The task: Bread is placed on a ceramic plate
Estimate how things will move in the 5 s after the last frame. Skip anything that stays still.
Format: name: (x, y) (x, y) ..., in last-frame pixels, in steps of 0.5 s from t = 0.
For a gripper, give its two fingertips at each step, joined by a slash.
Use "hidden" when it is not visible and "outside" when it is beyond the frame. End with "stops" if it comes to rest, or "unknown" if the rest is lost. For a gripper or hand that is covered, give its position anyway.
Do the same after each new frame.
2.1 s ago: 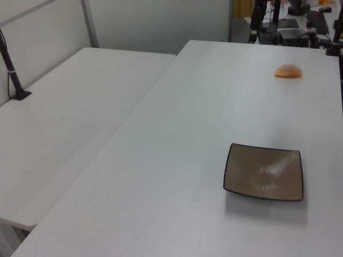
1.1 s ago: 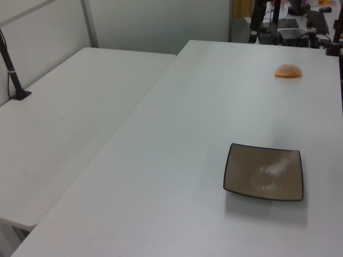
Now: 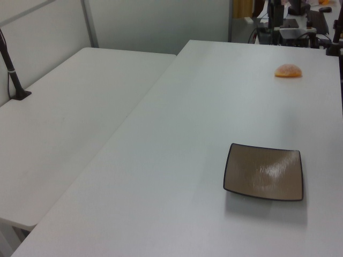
bread piece: (288, 71) (288, 71) (288, 71) (288, 71) (288, 71) (289, 71) (289, 72) (289, 71) (287, 66) (279, 52) (277, 49)
gripper: (272, 28)/(275, 37) (282, 14)/(285, 23) (282, 29)/(286, 39) (280, 49)/(284, 59) (281, 62)/(284, 73) (284, 66)/(287, 77) (287, 68)/(290, 77) (288, 72)/(289, 76) (287, 70)/(288, 72) (278, 55)/(279, 57) (276, 52)/(278, 54)

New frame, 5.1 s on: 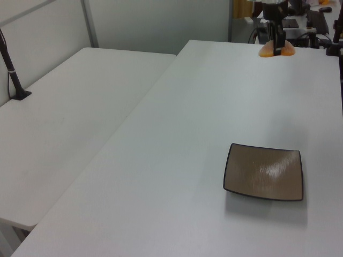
bread piece: (277, 49) (271, 69) (270, 95) (265, 132) (265, 158) (265, 170) stops
gripper: (276, 54)/(277, 56) (269, 74)/(271, 77) (267, 98)/(270, 103) (261, 136)/(263, 142) (264, 161)/(267, 168) (262, 169)/(265, 179) (261, 164)/(269, 184) (257, 160)/(265, 180) (252, 111)/(257, 130) (260, 62)/(259, 77) (266, 39)/(259, 49)

